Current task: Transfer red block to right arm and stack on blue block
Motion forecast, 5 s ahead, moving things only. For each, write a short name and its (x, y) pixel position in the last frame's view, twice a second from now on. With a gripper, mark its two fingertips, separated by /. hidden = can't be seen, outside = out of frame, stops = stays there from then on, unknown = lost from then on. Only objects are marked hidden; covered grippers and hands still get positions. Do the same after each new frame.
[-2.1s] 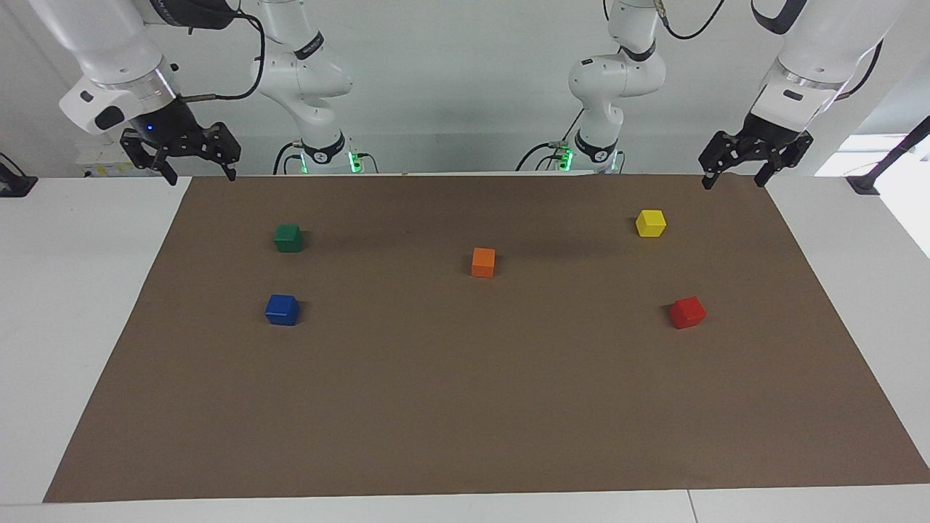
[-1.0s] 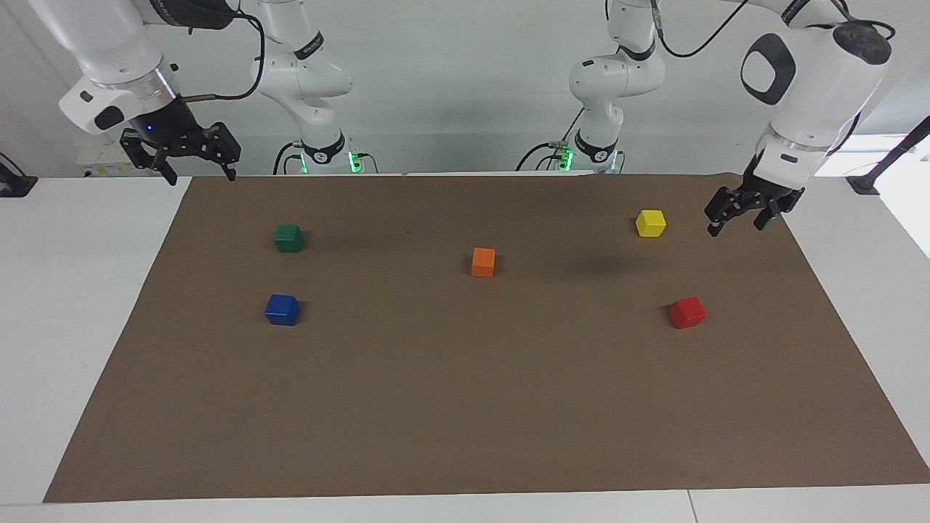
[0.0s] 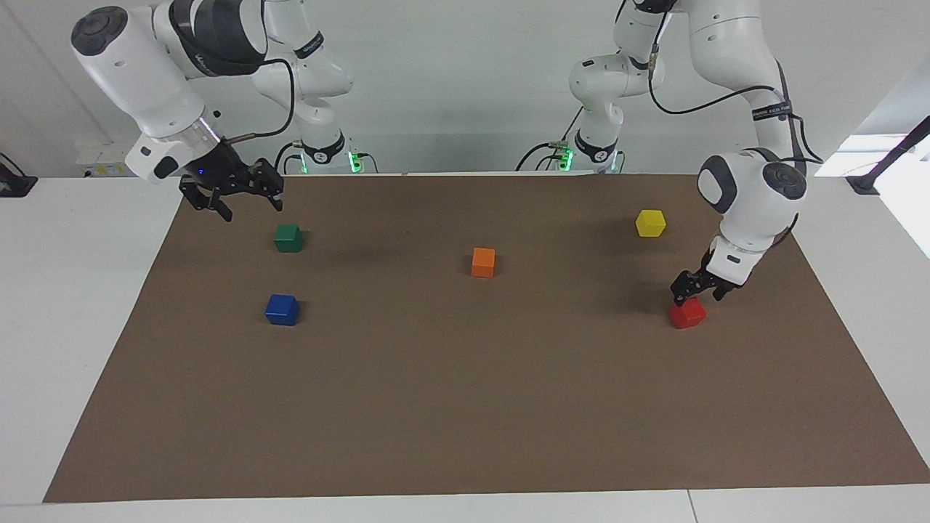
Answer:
red block: (687, 312) (690, 312) (682, 288) (598, 206) (516, 165) (484, 178) (477, 186) (475, 189) (475, 189) (477, 191) (481, 200)
robot's left gripper: (681, 305)/(717, 299) (669, 315)/(697, 311) (676, 304)/(692, 294) (588, 200)/(593, 183) (504, 184)/(502, 163) (471, 191)/(464, 172) (474, 201)/(466, 182) (472, 203)/(464, 184) (472, 201)/(465, 183) (473, 201)/(466, 179) (511, 193)/(502, 163)
robot's right gripper: (231, 216)/(278, 207) (279, 251)/(314, 230) (340, 256)/(357, 226) (391, 250)/(387, 217) (438, 228)/(422, 192) (466, 218)/(444, 185) (484, 206)/(456, 180) (489, 201)/(463, 177) (491, 193)/(475, 177) (492, 194)/(476, 178) (495, 207)/(485, 189)

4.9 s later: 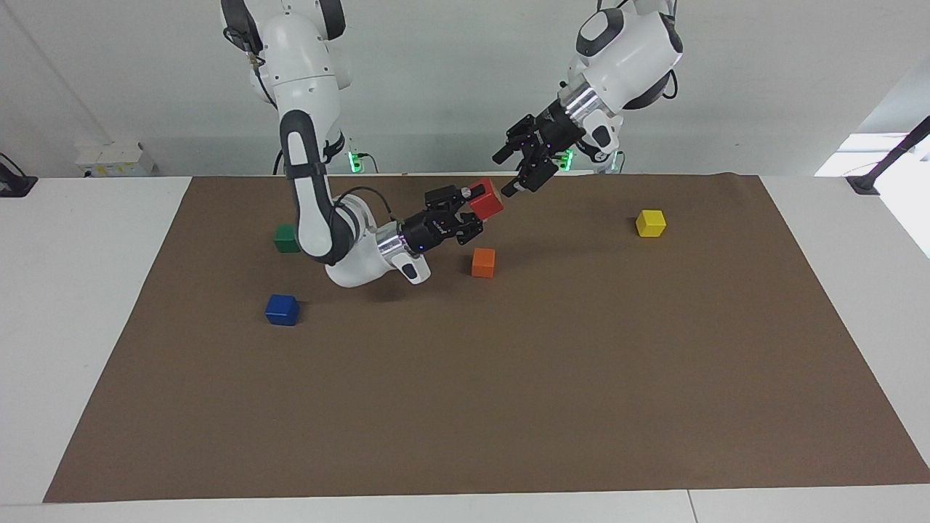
red block: (485, 199) (446, 207) (385, 239) (305, 272) (273, 288) (264, 297) (270, 299) stops
robot's left gripper: (507, 192)/(497, 162) (564, 214)/(553, 189) (649, 250)/(656, 231) (659, 246)/(692, 232) (679, 221)/(719, 209) (684, 204)/(725, 192) (714, 191)/(759, 183) (711, 197)/(758, 190) stops
robot's right gripper: (496, 206)/(485, 189) (452, 216)/(455, 196) (382, 247)/(396, 230) (296, 280)/(320, 269) (261, 293)/(288, 291) (254, 302)/(279, 301) (260, 303)/(285, 303) (262, 303)/(286, 303) (263, 304)/(287, 304) (259, 303)/(291, 303) (239, 287)/(284, 288)

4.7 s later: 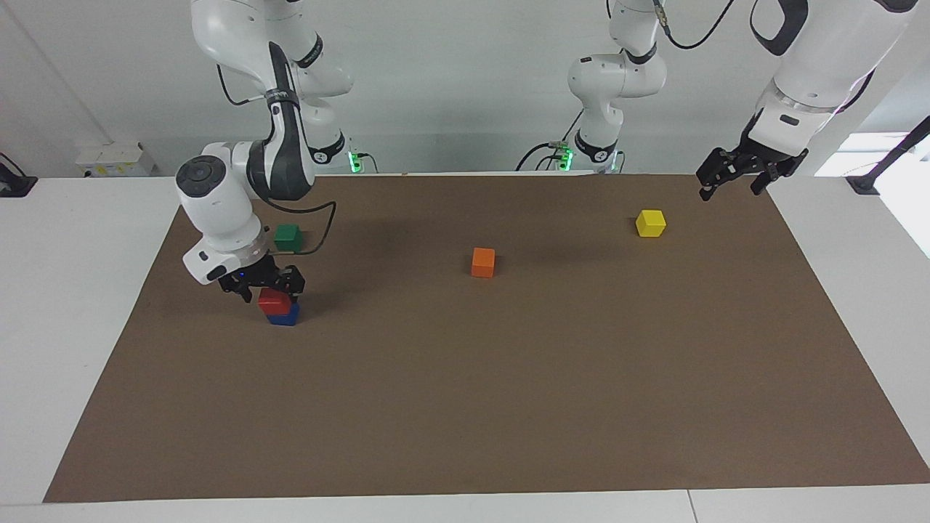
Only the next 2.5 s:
robot's right gripper: (250, 299)/(293, 300) (222, 271)/(271, 272) (203, 216)/(256, 217) (197, 189)/(250, 190) (190, 180)/(244, 182) (182, 180)/(236, 182)

